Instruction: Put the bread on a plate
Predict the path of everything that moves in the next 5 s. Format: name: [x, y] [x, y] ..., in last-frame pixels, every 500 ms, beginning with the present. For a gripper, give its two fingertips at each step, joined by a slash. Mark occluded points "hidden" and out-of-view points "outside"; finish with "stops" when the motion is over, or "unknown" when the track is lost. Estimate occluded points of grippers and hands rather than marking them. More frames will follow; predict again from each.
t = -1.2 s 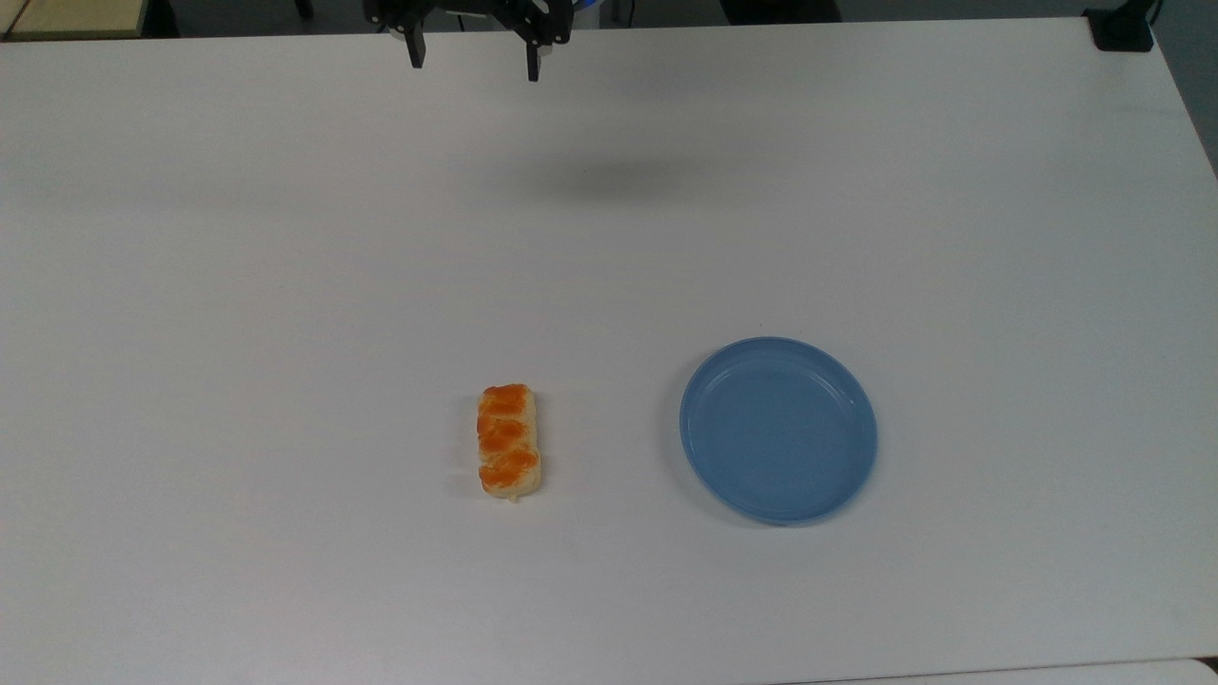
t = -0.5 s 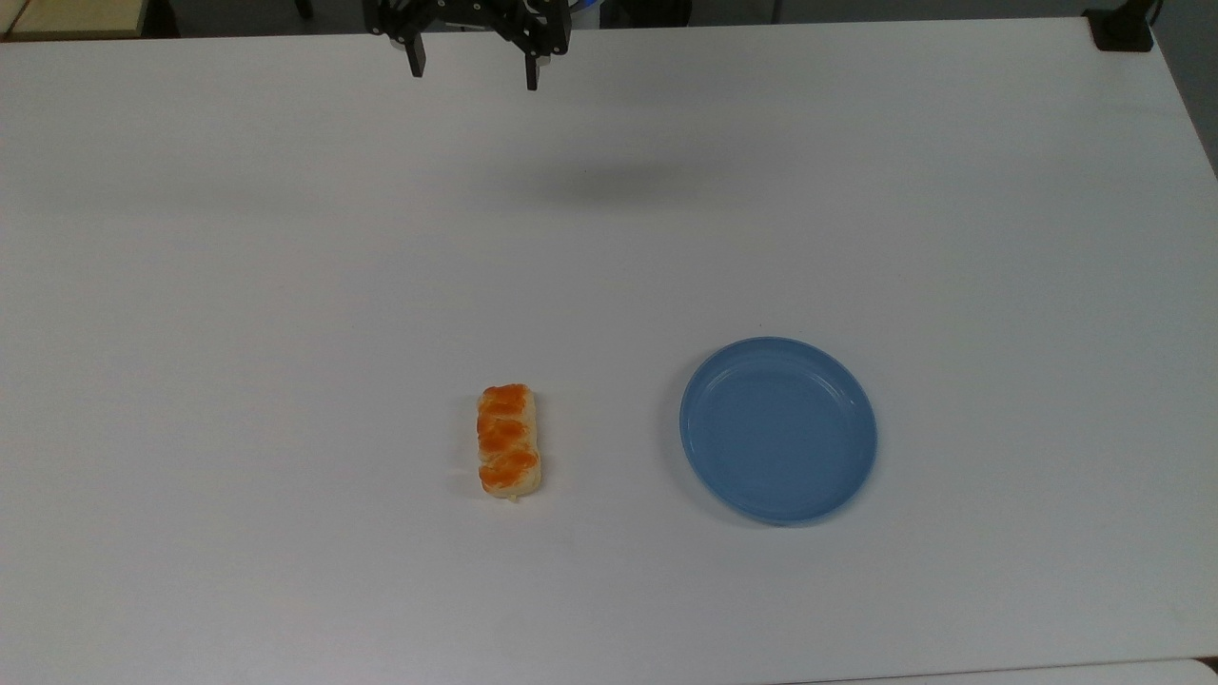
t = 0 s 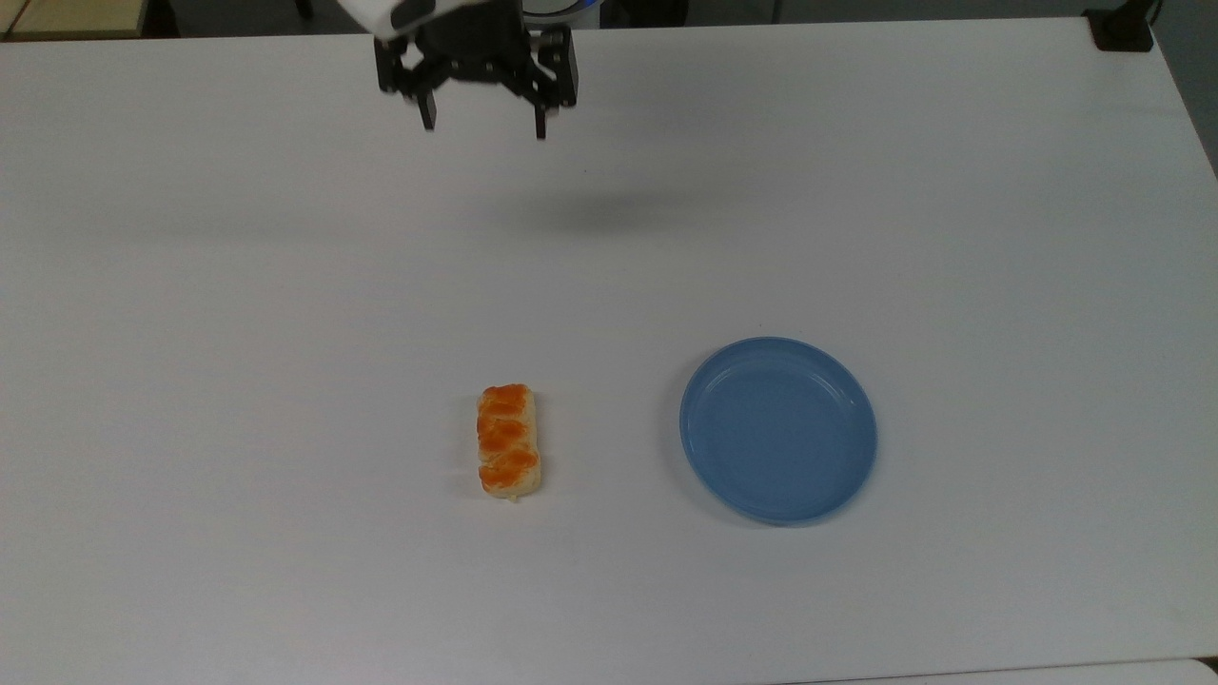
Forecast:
toasted bread roll: [508, 441] [508, 441] [508, 441] [507, 442] [528, 446] [649, 435] [769, 412] [780, 417] stops
gripper: [430, 127]/[536, 134] [445, 301]/[544, 302] [456, 401]/[547, 401] [463, 437]/[538, 436] [482, 445]/[520, 446] [631, 431]/[672, 430] [746, 404]/[795, 401] [741, 415]/[825, 415] [711, 386]/[806, 394] [508, 196]/[614, 214] [460, 115]/[568, 125]

